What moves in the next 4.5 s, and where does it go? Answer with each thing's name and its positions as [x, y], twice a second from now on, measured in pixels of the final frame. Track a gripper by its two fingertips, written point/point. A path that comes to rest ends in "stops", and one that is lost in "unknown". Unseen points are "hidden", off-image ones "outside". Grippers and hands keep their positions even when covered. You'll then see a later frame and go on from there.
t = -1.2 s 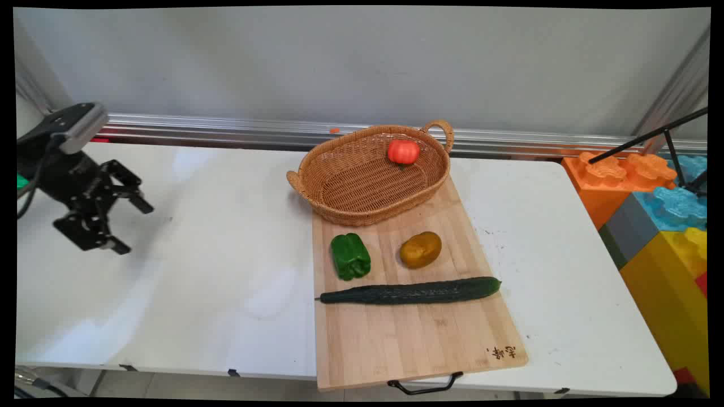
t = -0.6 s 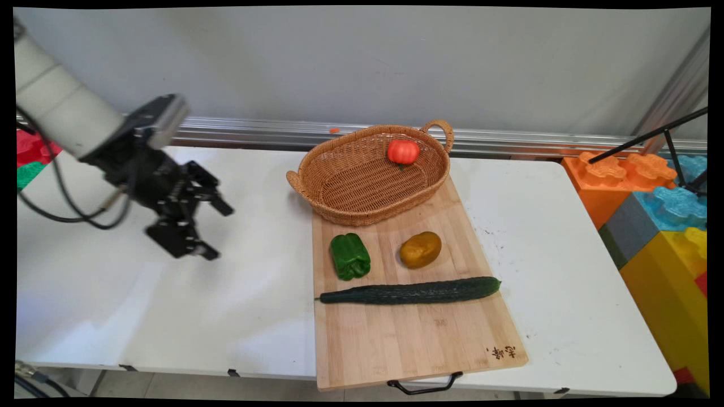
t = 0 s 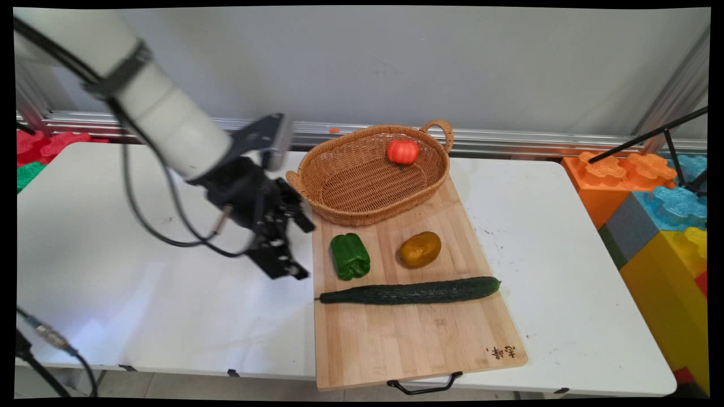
dark green cucumber: [411, 292] [411, 292] [411, 292] [414, 291] [419, 289] [424, 287] [441, 229] [428, 170] [403, 144] [386, 149]
black robot gripper: [304, 276]/[311, 228] [341, 290]/[343, 245] [377, 303]/[374, 262] [395, 307]/[391, 271] [402, 304]/[397, 275] [408, 301]/[403, 279] [421, 240]/[416, 222] [411, 183]/[406, 165] [387, 156]/[384, 139] [369, 162]/[366, 144]

